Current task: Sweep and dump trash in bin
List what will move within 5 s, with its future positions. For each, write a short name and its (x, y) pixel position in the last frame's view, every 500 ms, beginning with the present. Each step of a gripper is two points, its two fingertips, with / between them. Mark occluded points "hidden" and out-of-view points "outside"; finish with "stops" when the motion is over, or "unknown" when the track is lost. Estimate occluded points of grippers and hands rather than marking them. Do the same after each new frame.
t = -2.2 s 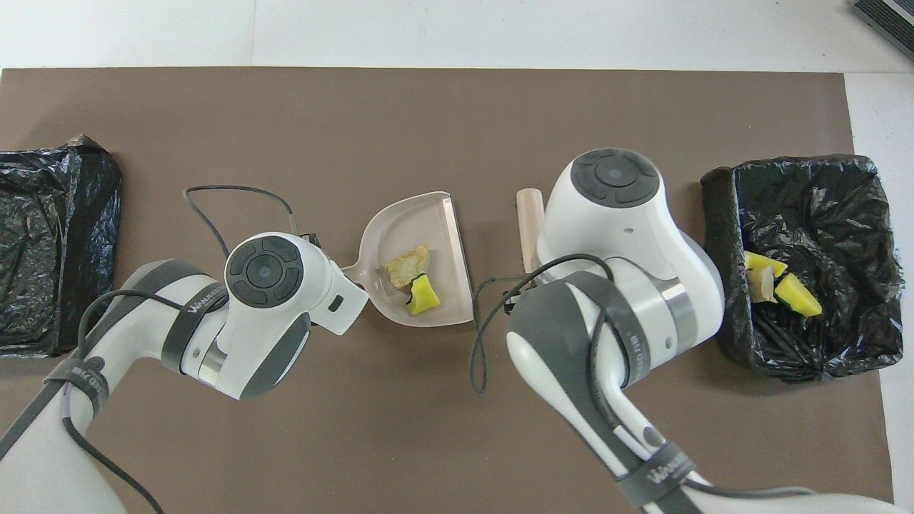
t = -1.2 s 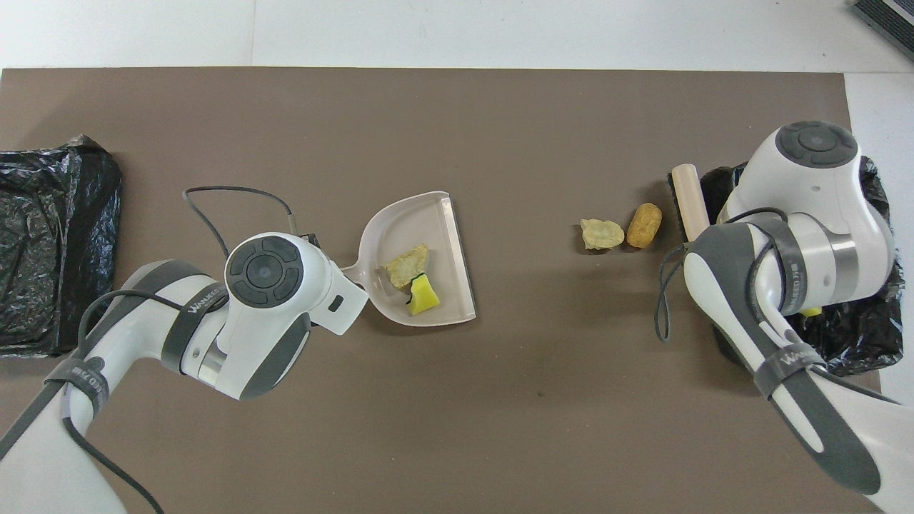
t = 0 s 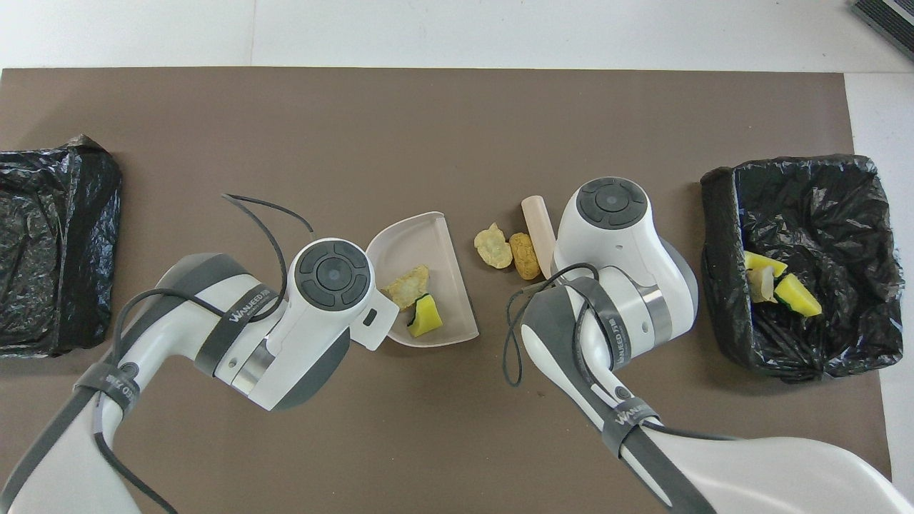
beige dustpan: (408, 284) (411, 283) (405, 275) (404, 267) (383, 257) (320, 227) (215, 210) (70, 224) (0, 240) (0, 236) hidden
beige hand brush: (554, 284) (496, 291) (468, 291) (494, 293) (573, 286) (574, 302) (461, 358) (448, 402) stops
small croissant piece: (493, 247) (437, 257) (409, 240) (403, 233) (379, 222) (318, 190) (220, 170) (82, 181) (0, 194) hidden (29, 188)
golden brown nugget: (524, 256) (464, 262) (430, 260) (428, 256) (403, 247) (344, 218) (244, 202) (104, 215) (10, 231) hidden (36, 249)
pale bread piece: (407, 286) (410, 286) (398, 278) (391, 273) (366, 263) (303, 235) (201, 219) (59, 229) hidden hidden (4, 230)
yellow-green sponge piece: (424, 316) (430, 313) (428, 302) (420, 298) (394, 290) (330, 263) (225, 249) (78, 265) hidden hidden (0, 267)
robot's left gripper: (325, 315)/(321, 296) (330, 311)/(327, 293) (335, 300)/(331, 283) (327, 294)/(323, 276) (302, 282)/(298, 264) (228, 248)/(226, 229) (114, 229)/(113, 208) outside outside outside outside
robot's right gripper: (575, 311)/(560, 314) (512, 321)/(498, 324) (484, 327)/(469, 330) (517, 331)/(501, 334) (606, 321)/(590, 323) (577, 342)/(560, 342) (459, 411)/(442, 411) (456, 442)/(440, 442) (469, 439)/(430, 442) (559, 336)/(493, 336) (760, 231)/(688, 223)

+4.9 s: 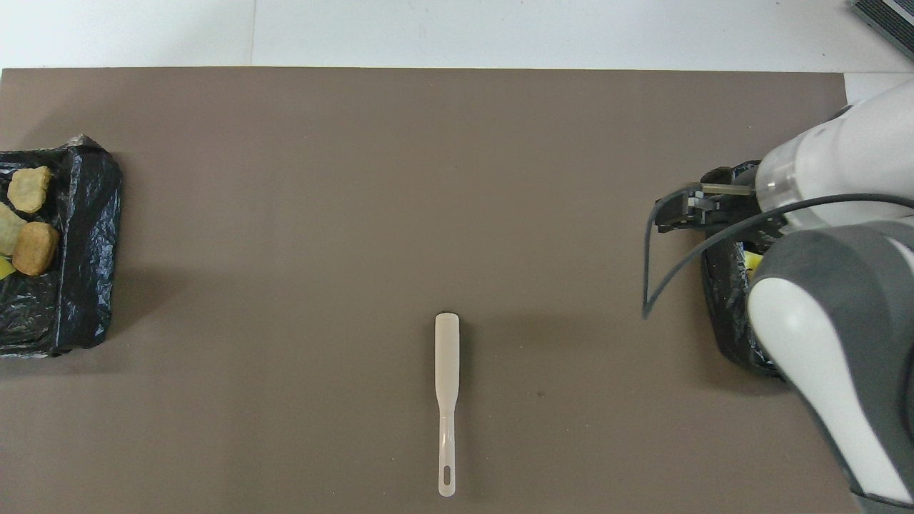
beige dustpan: hidden hidden (6, 218) (117, 200) (205, 177) (305, 151) (396, 153) (444, 180) stops
robot's left gripper: outside outside outside outside (150, 245)/(134, 232) (279, 231)/(261, 225) (405, 232)/(386, 231) (450, 235)/(415, 234) (355, 176)/(297, 179) (192, 174)/(126, 170) (147, 238)/(75, 231)
robot's right gripper: (742, 231)/(671, 224) (862, 240)/(784, 236) (871, 236)/(794, 230) stops

